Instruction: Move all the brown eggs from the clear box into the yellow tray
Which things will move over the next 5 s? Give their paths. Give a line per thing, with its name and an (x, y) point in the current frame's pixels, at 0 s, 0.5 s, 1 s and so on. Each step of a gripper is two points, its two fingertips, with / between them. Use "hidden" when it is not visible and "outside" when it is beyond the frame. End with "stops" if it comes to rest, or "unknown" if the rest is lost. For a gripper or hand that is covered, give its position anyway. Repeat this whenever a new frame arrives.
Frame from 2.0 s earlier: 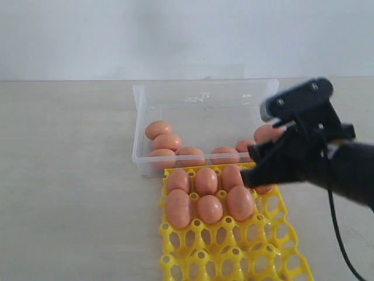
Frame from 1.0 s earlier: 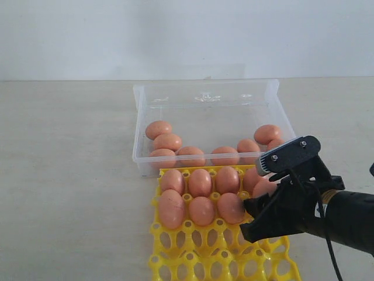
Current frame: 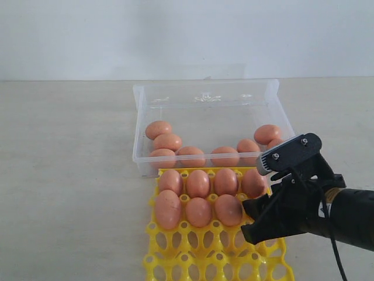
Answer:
brown egg: (167, 142) (167, 142) (167, 142) (167, 142) (167, 142) (167, 142) (167, 142) (167, 143) (161, 143) (158, 143) hidden
brown egg: (158, 130) (158, 130) (158, 130) (158, 130) (158, 130) (158, 130) (158, 130) (158, 130) (156, 126) (153, 123) (151, 122)
robot's right gripper: (246, 206)/(271, 192) (238, 177)/(270, 161) (285, 202)/(286, 202) (221, 3)/(222, 3) (190, 135)/(190, 135) (183, 150)/(188, 120) (142, 125)/(145, 121) (168, 138)/(175, 113) (154, 145)/(166, 123) (143, 149)/(160, 132) (145, 149)/(158, 136)

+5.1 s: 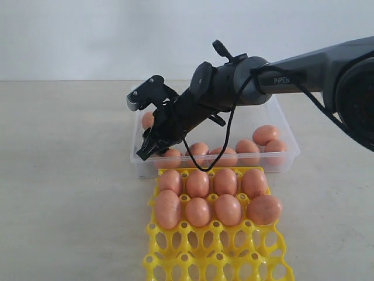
brown egg: hidden (172, 82) (127, 222) hidden hidden hidden hidden (168, 242) hidden hidden (171, 240)
robot's right gripper: (145, 148)/(158, 136) (156, 91)/(179, 83) (112, 235)/(137, 209) (127, 233)/(154, 211) (144, 232)/(171, 212) (151, 247)/(176, 227) (146, 252)/(178, 225) (149, 242)/(161, 234) (168, 271)/(168, 271) (150, 256)/(150, 255) (189, 53)/(189, 53)

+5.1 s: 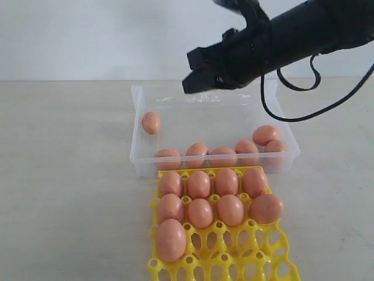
brown egg: (151, 122) (151, 122) (151, 122) (151, 122) (149, 124) (146, 128) (143, 132) (150, 132) (172, 132) (188, 102) (215, 124)
brown egg: (247, 152) (247, 152) (247, 152) (245, 152) (244, 152) (242, 153) (239, 153) stops
clear plastic box: (212, 129) (212, 129) (212, 129) (209, 129) (208, 129) (206, 129) (204, 130) stops
robot's right gripper: (185, 82)/(185, 82) (160, 113)/(180, 108) (143, 113)/(165, 112) (139, 118)/(161, 117) (140, 120)/(158, 119) (137, 125)/(154, 124) (135, 129)/(153, 128) (134, 133)/(152, 131) (163, 129)/(179, 123) (178, 99)/(195, 91) (174, 60)/(174, 60)

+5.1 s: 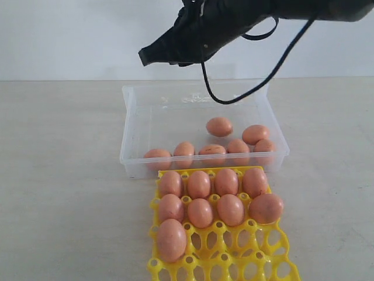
brown egg: (219, 126) (245, 118) (253, 118) (251, 120) (245, 120) (202, 76) (178, 95) (197, 199) (201, 224) (197, 226) (196, 236)
robot's right gripper: (173, 59)/(173, 59) (180, 78)/(191, 70) (238, 116)/(254, 101) (244, 131)/(262, 118) (230, 123)/(247, 114) (220, 109)/(239, 102) (176, 177)/(199, 164) (172, 226)/(196, 209) (190, 236)/(213, 218) (182, 236)/(206, 219) (179, 254)/(203, 234)

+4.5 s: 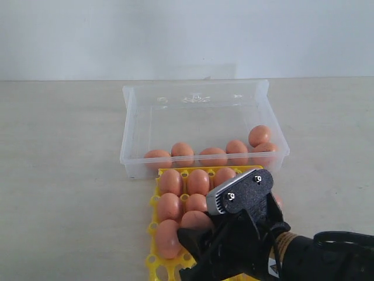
brown egg: (169, 239) (166, 243) stops
brown egg: (197, 226) (196, 236) (199, 244) stops
robot's right gripper: (182, 236)/(206, 219) (178, 255)/(203, 234) (201, 191)/(226, 174) (230, 78)/(231, 78) (268, 66)/(268, 66) outside outside (319, 9)/(319, 9) outside (250, 114)/(251, 113) (222, 115)/(242, 105)

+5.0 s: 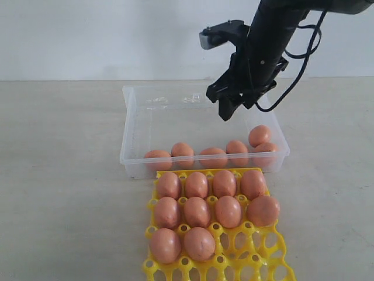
brown egg: (165, 245) (165, 245) (165, 245) (165, 245) (165, 245) (165, 245) (162, 244) (157, 242) stops
brown egg: (199, 244) (199, 244) (199, 244) (199, 244) (199, 244) (199, 244) (196, 243) (189, 242) stops
brown egg: (237, 153) (241, 151) (246, 103) (251, 43) (263, 5) hidden (224, 219) (220, 236) (221, 237) (223, 240) (224, 242)
robot's right gripper: (222, 115)/(242, 105) (229, 148)/(248, 138) (231, 154)/(247, 146) (217, 98)/(235, 93) outside (297, 34)/(323, 35) (199, 249)/(215, 227) (208, 252)/(224, 230) (204, 257)/(226, 225) (211, 144)/(240, 119) (196, 63)/(202, 61)

